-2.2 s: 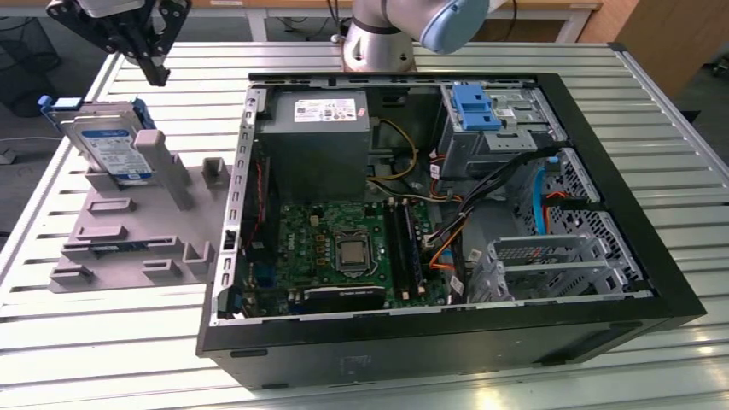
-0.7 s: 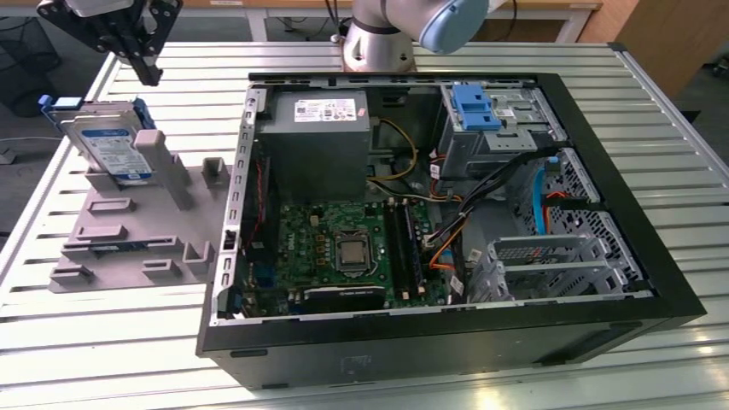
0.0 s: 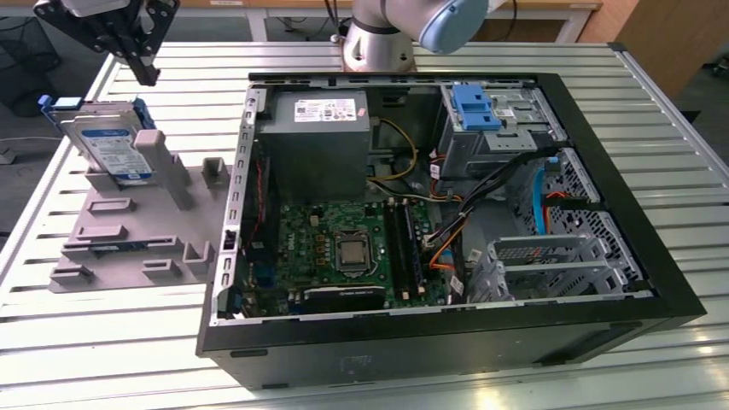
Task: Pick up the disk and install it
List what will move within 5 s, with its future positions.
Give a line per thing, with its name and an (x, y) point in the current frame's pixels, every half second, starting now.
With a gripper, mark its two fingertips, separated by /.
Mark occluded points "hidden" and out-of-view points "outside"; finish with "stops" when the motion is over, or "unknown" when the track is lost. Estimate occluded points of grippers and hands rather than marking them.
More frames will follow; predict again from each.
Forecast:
black robot gripper: (144, 84)/(151, 84) (142, 84)/(150, 84) (137, 84)/(146, 84) (128, 83)/(137, 83) (128, 83)/(136, 83) (125, 83)/(133, 83) (121, 83)/(130, 83) stops

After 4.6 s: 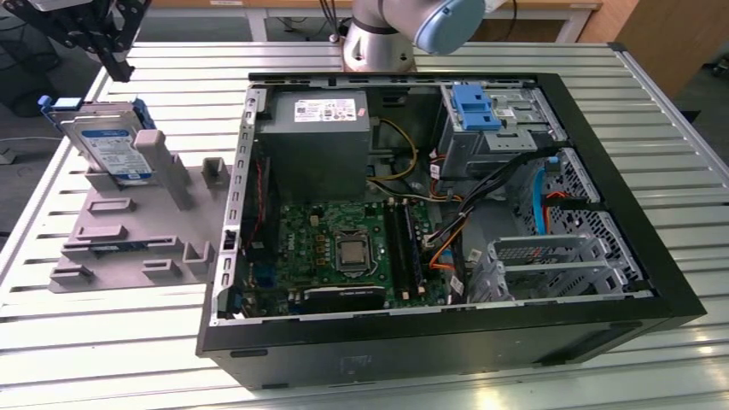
black robot gripper: (116, 81)/(125, 81) (116, 81)/(125, 81) (115, 81)/(124, 81) (113, 81)/(122, 81) (110, 81)/(119, 81) (107, 81)/(116, 81) (104, 81)/(113, 81) stops

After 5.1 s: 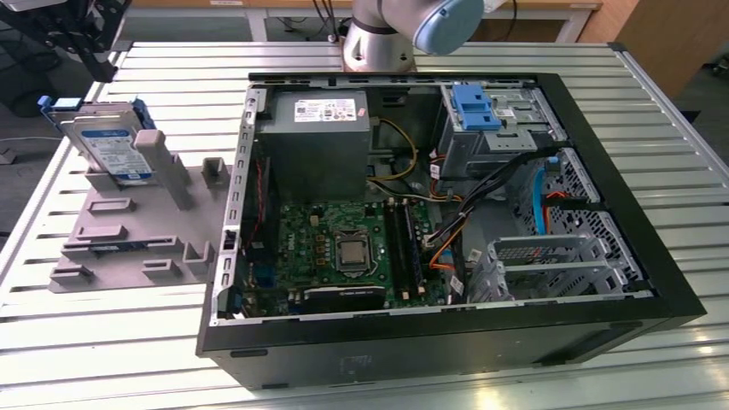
black robot gripper: (99, 81)/(108, 81) (96, 81)/(105, 81) (93, 81)/(102, 81) (88, 81)/(97, 81) (87, 81)/(96, 81) (85, 81)/(94, 81) (83, 81)/(92, 81) (81, 81)/(91, 81) stops

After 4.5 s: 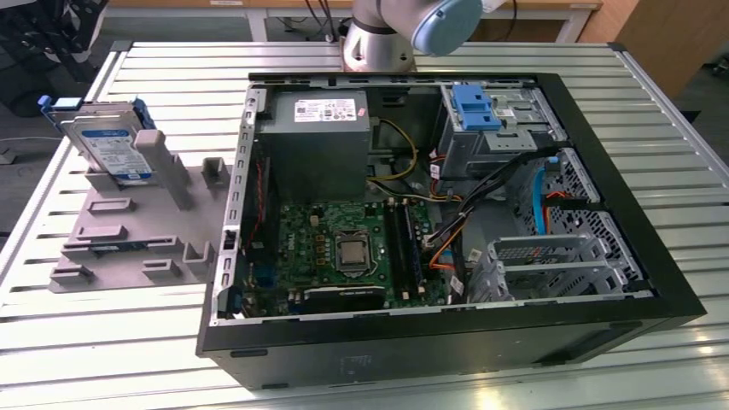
black robot gripper: (79, 81)/(88, 81) (76, 81)/(85, 81) (73, 81)/(82, 81) (70, 81)/(79, 81) (66, 81)/(75, 81) (65, 81)/(74, 81) (64, 81)/(73, 81) (62, 81)/(71, 81) (56, 81)/(65, 81) (51, 81)/(60, 81) (46, 81)/(55, 81)

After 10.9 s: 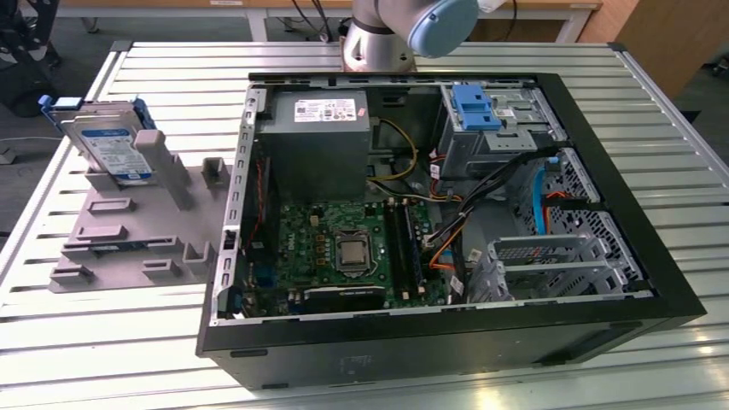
black robot gripper: (35, 82)/(44, 82) (36, 83)/(45, 83) (38, 86)/(47, 86) (41, 89)/(50, 89) (42, 92)/(52, 92) stops

